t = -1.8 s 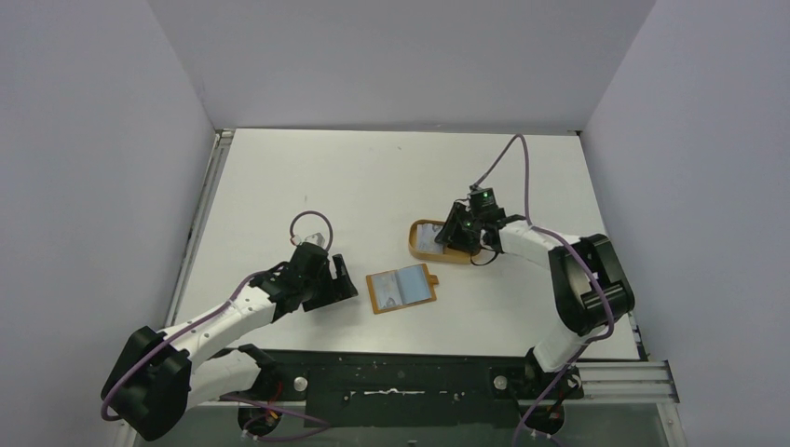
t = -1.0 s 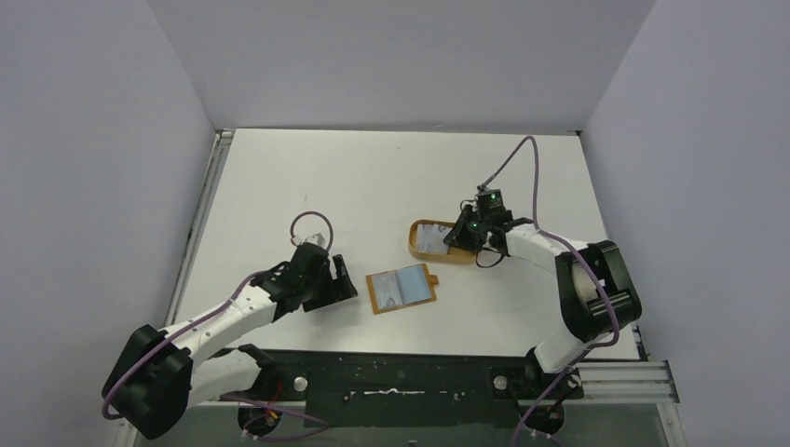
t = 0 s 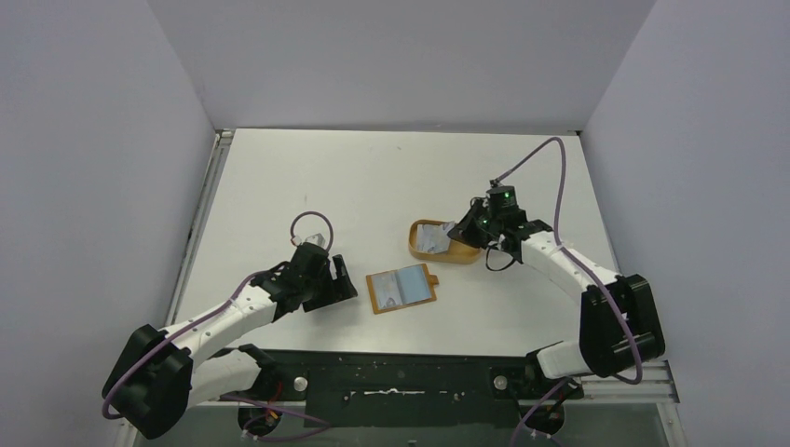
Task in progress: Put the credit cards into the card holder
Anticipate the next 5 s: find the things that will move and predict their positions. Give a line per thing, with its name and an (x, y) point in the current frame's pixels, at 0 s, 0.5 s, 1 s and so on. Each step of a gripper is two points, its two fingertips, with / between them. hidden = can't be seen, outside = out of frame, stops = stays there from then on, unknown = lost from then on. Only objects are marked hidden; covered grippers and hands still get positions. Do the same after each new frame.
silver credit card: (438, 237) (441, 230) (430, 230) (429, 246) (445, 279) (455, 294) (441, 297) (438, 304) (449, 294) (456, 289) (456, 288)
robot's left gripper: (331, 301)/(355, 293) (331, 291)/(355, 283) (327, 287)/(357, 278) (326, 294)/(352, 283) (368, 289)/(399, 292) (336, 299)/(366, 296) (344, 296)/(374, 293) (356, 284)/(387, 286) (382, 271)/(414, 280) stops
robot's right gripper: (450, 234)/(450, 234) (452, 227)/(452, 227) (440, 229)/(440, 229) (434, 240)/(434, 240) (452, 285)/(452, 285) (458, 289)/(458, 289) (444, 294)/(444, 294) (440, 298)/(440, 298) (456, 290)/(456, 290) (461, 285)/(461, 285) (461, 286)/(461, 286)

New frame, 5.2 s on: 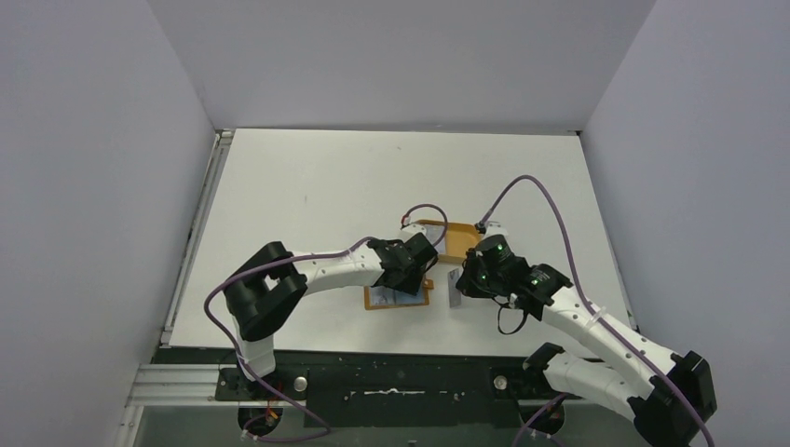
silver credit card: (454, 288) (437, 291) (424, 291) (418, 291) (412, 291) (408, 290) (403, 290) stops
robot's left gripper: (387, 277)/(408, 284) (388, 280)/(397, 283) (386, 282)/(395, 284) (386, 283)/(394, 285) (381, 282)/(397, 286) (371, 273)/(397, 278) (372, 278)/(402, 279) (376, 273)/(403, 266) (382, 272)/(399, 267) stops
robot's right gripper: (458, 286)/(458, 286) (442, 287)/(442, 287) (425, 292)/(425, 292) (421, 285)/(421, 285) (413, 286)/(413, 286) (409, 284)/(409, 284) (406, 285)/(406, 285) (403, 285)/(403, 285) stops

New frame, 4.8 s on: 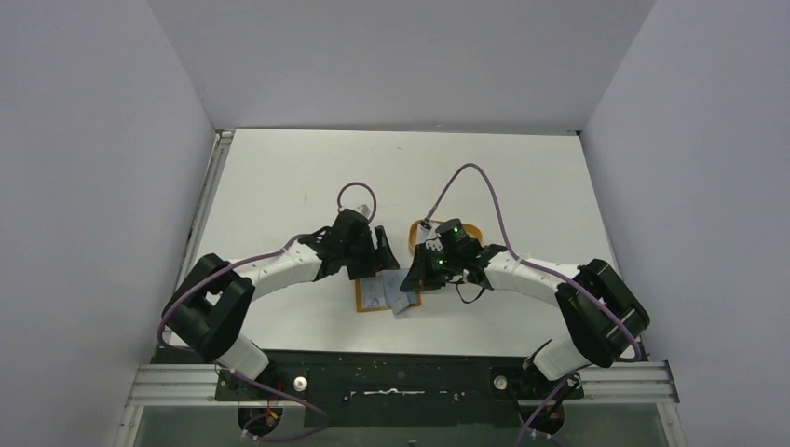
robot's left gripper: (378, 272)/(398, 266) (382, 273)/(390, 270) (377, 273)/(380, 272) (372, 273)/(382, 271) (379, 272)/(389, 269) (387, 270)/(394, 268) (381, 273)/(400, 267) stops

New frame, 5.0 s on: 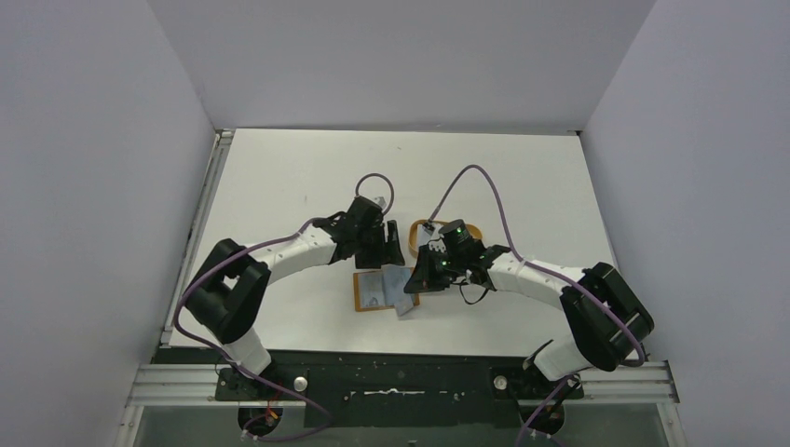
silver credit card: (402, 295) (403, 295) (404, 295) (403, 295) (401, 295) (397, 294) (394, 293) (391, 290) (389, 288) stops
robot's left gripper: (384, 265)/(403, 262) (387, 266)/(396, 265) (390, 267)/(391, 266) (386, 267)/(390, 266) (376, 267)/(383, 266) (352, 269)/(361, 268) (339, 286)/(347, 284) (344, 290)/(351, 288) (348, 289)/(354, 287) stops
robot's right gripper: (405, 291)/(405, 291) (405, 290)/(405, 290) (406, 290)/(406, 290) (406, 290)/(406, 290) (404, 290)/(404, 290) (402, 289)/(402, 289) (397, 287)/(397, 287) (393, 285)/(393, 285) stops

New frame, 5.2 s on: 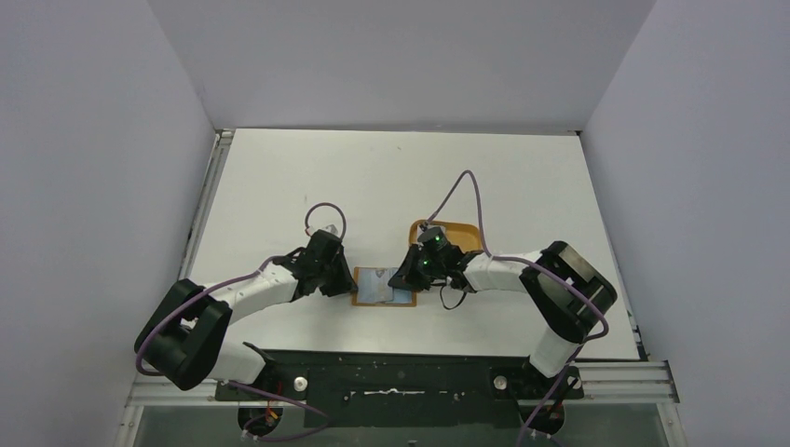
robot's left gripper: (354, 289)/(356, 288) (355, 289)/(357, 288) (354, 290)/(357, 289) (355, 291)/(357, 290) (353, 293)/(357, 292) (331, 292)/(356, 284) (314, 292)/(344, 279) (318, 293)/(347, 282) (323, 297)/(350, 286) stops
robot's right gripper: (390, 284)/(390, 284) (383, 284)/(383, 284) (381, 285)/(386, 287) (376, 284)/(382, 286) (373, 286)/(384, 289) (392, 271)/(414, 273) (452, 234)/(470, 242) (438, 236)/(456, 243) (433, 237)/(449, 243) (436, 237)/(448, 242) (441, 239)/(448, 242)

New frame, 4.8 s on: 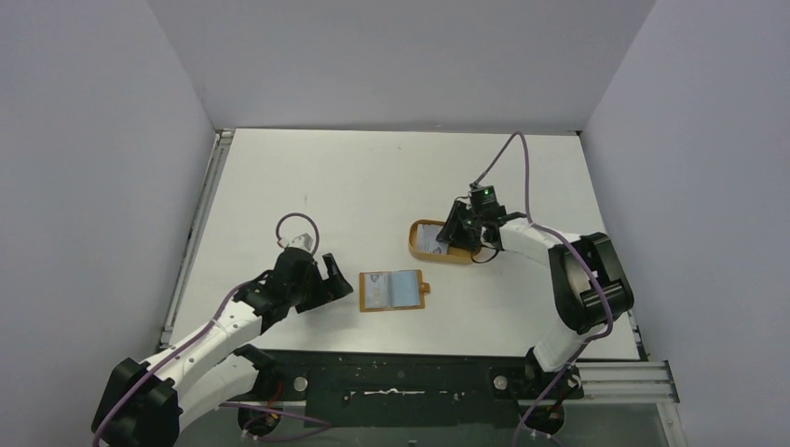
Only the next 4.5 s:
silver credit card: (434, 240) (438, 240) (441, 238) (451, 235) (445, 236) (439, 246) (433, 265) (434, 281) (434, 293) (434, 295)
robot's left gripper: (325, 299)/(351, 289) (326, 299)/(352, 289) (327, 298)/(352, 289) (326, 297)/(351, 287) (326, 294)/(351, 285) (325, 290)/(353, 280) (339, 289)/(364, 278) (371, 283)/(399, 283) (391, 275)/(411, 277) (387, 284)/(404, 286)
robot's right gripper: (439, 238)/(449, 242) (446, 239)/(450, 241) (451, 236)/(451, 236) (460, 228)/(460, 229) (457, 233)/(457, 233) (445, 231)/(445, 231) (439, 257)/(439, 257) (439, 288)/(439, 288) stops

